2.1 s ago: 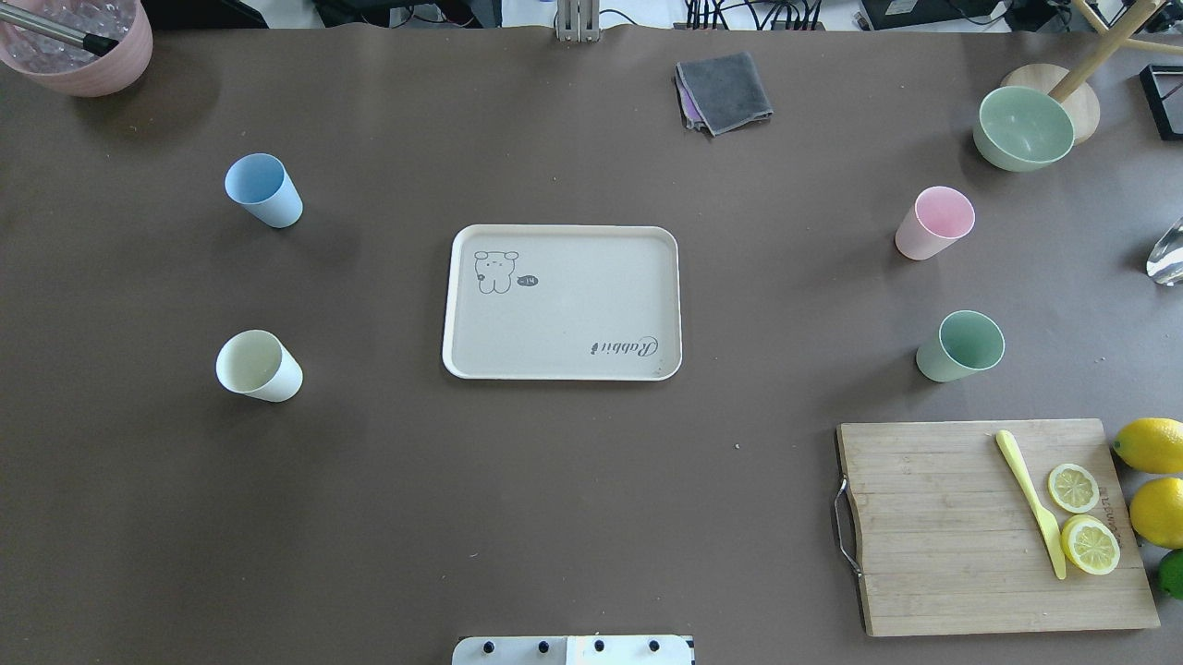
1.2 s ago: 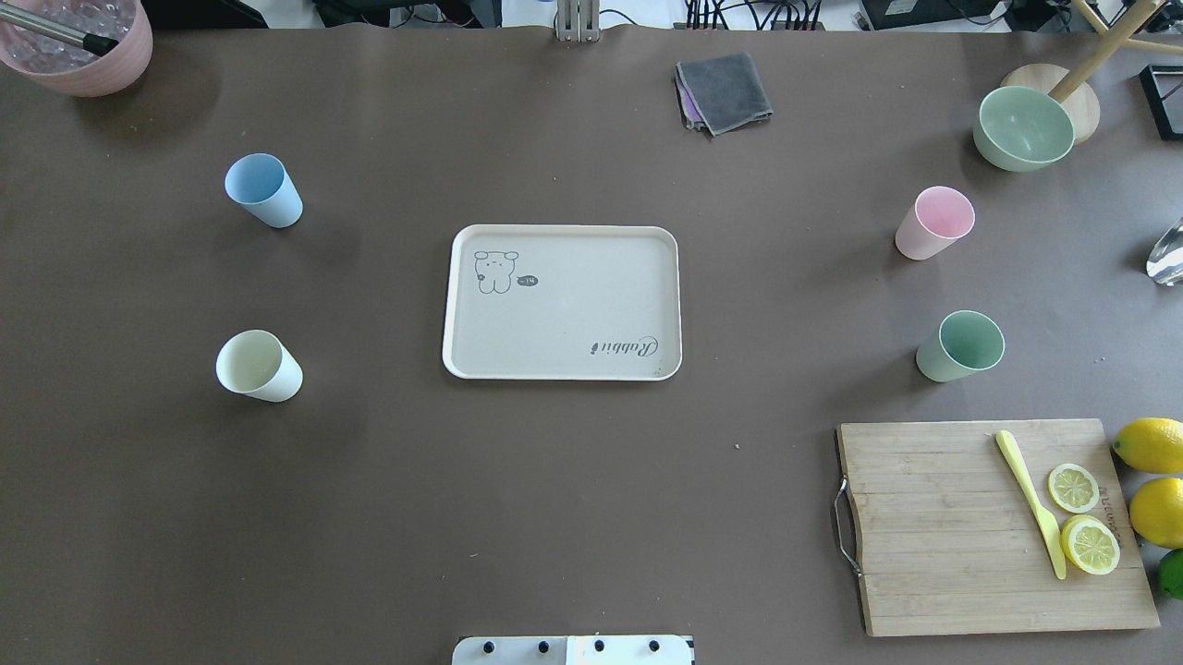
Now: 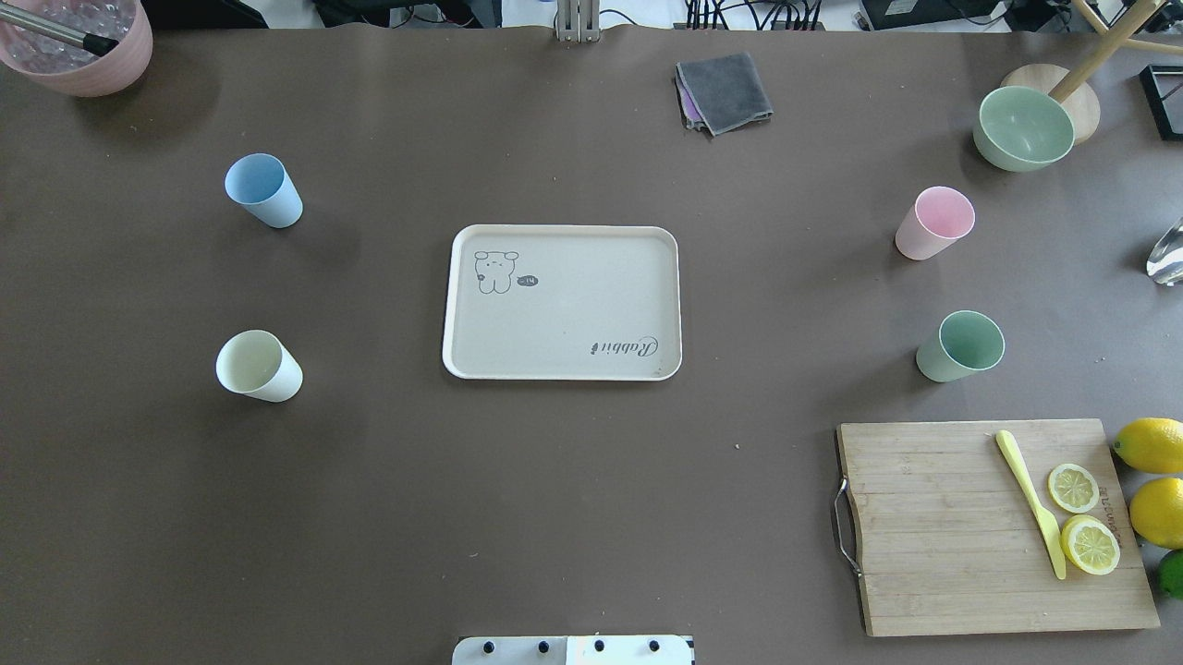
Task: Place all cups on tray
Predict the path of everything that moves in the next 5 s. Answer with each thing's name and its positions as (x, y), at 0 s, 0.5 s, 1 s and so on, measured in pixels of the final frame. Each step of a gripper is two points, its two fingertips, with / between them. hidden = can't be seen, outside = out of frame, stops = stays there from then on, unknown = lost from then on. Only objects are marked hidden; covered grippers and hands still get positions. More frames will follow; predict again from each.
cream cup: (259, 366) (259, 366) (259, 366) (259, 366) (259, 366) (271, 369) (358, 331) (449, 311) (485, 315) (489, 317) (494, 320)
robot's left gripper: outside outside (56, 263)/(117, 270) (158, 319)/(221, 325) (193, 347)/(251, 355) (243, 369)/(249, 370) (338, 328)/(340, 329) (437, 301)/(439, 302) (466, 318)/(468, 319) (457, 296)/(474, 299) (244, 203)/(316, 220)
robot's right gripper: outside outside outside outside outside outside (1178, 254)/outside (1134, 233)/outside (1083, 217)/(1153, 220) (1056, 206)/(1125, 209) (1010, 203)/(1078, 206)

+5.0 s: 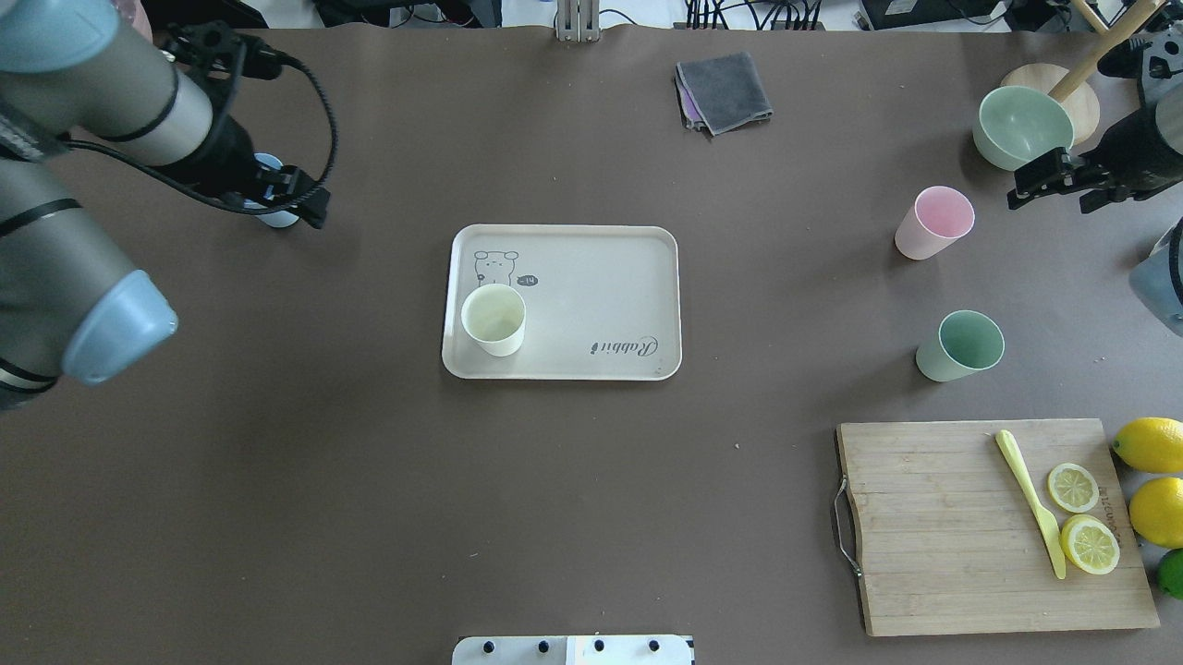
pink cup: (935, 222) (935, 222) (919, 212) (892, 197) (821, 168) (703, 213) (628, 239) (615, 242) stops
robot's left gripper: (251, 204)/(323, 221) (30, 178)/(103, 210) (14, 178)/(87, 211) (17, 178)/(89, 211) (57, 148)/(128, 176) (120, 119)/(187, 137) (141, 111)/(206, 126) (145, 108)/(210, 123) (169, 127)/(231, 140) (196, 162)/(253, 174) (216, 183)/(255, 192)
robot's right gripper: (1012, 203)/(1080, 206) (958, 201)/(1019, 202) (941, 227)/(984, 226) (914, 204)/(916, 205) (847, 172)/(850, 173) (728, 224)/(731, 225) (654, 250)/(656, 251) (624, 239)/(640, 247) (615, 199)/(674, 229) (697, 152)/(773, 183) (861, 121)/(943, 141)

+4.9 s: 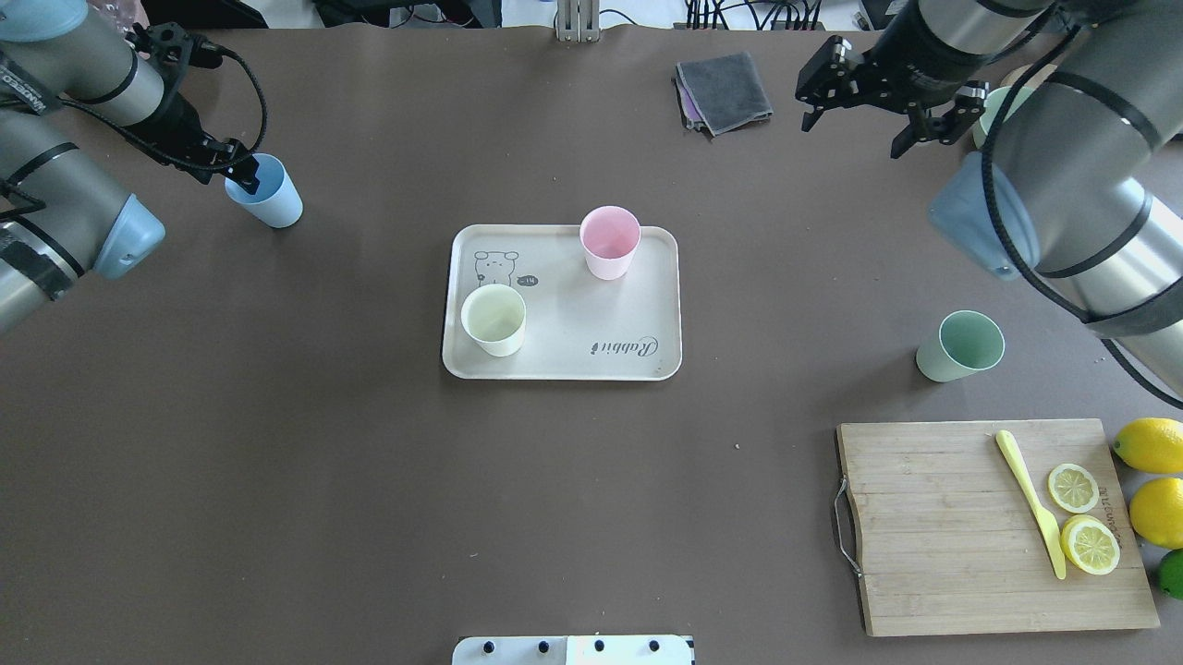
blue cup: (264, 190) (271, 186) (346, 182) (457, 219) (484, 245) stops
green cup: (961, 345) (961, 345) (961, 345) (961, 345) (961, 345) (961, 345) (961, 345) (960, 346) (958, 347) (912, 342) (800, 328)
robot's left gripper: (209, 178)/(255, 188) (240, 192)/(249, 194) (313, 165)/(316, 166) (443, 226)/(445, 226) (458, 254)/(475, 256) (367, 173)/(429, 178) (185, 117)/(255, 133) (168, 120)/(238, 138) (166, 122)/(236, 139) (168, 125)/(238, 142) (164, 136)/(232, 153)
robot's right gripper: (810, 126)/(891, 150) (974, 135)/(1056, 145) (1067, 191)/(1146, 191) (1077, 212)/(1149, 211) (1073, 209)/(1144, 208) (1027, 198)/(1099, 205) (977, 259)/(1049, 264) (977, 321)/(1047, 318) (966, 345)/(1013, 344) (962, 342)/(964, 341) (841, 304)/(843, 305)

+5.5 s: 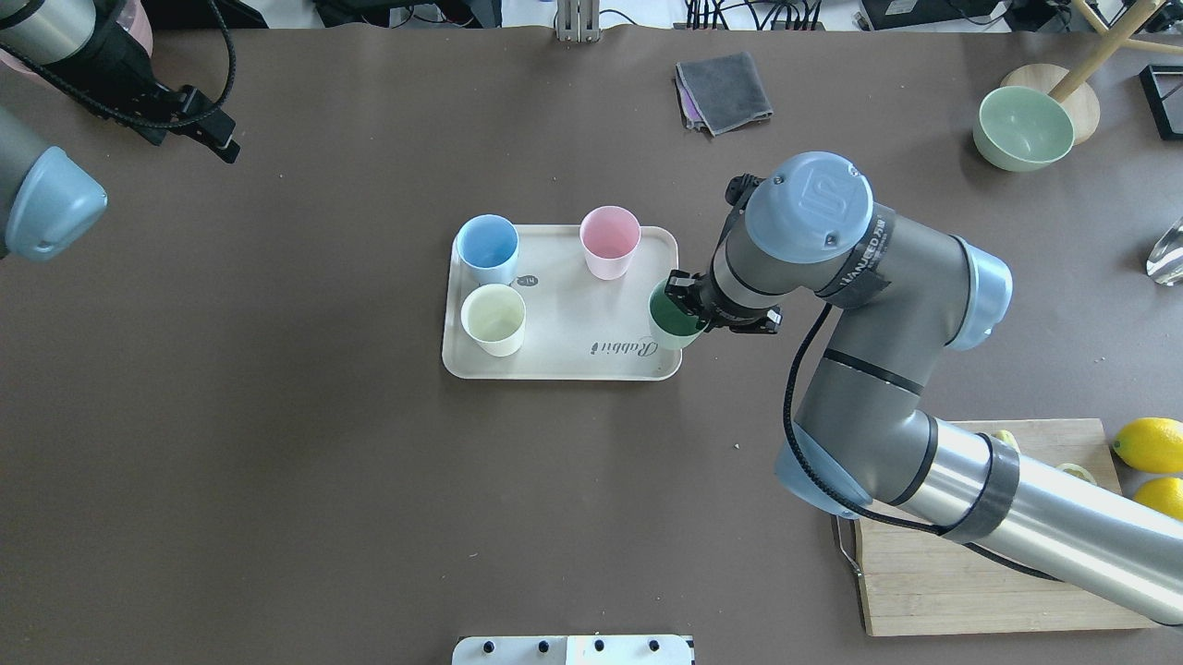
green cup: (678, 314) (655, 323) stops
robot's left gripper: (164, 138)/(232, 156) (164, 140)/(231, 157) (131, 136)/(200, 154) outside outside outside outside outside outside stops
robot's right gripper: (704, 321)/(706, 322) (666, 325)/(670, 326) (672, 263)/(734, 285) (916, 195)/(995, 201) outside outside outside stops

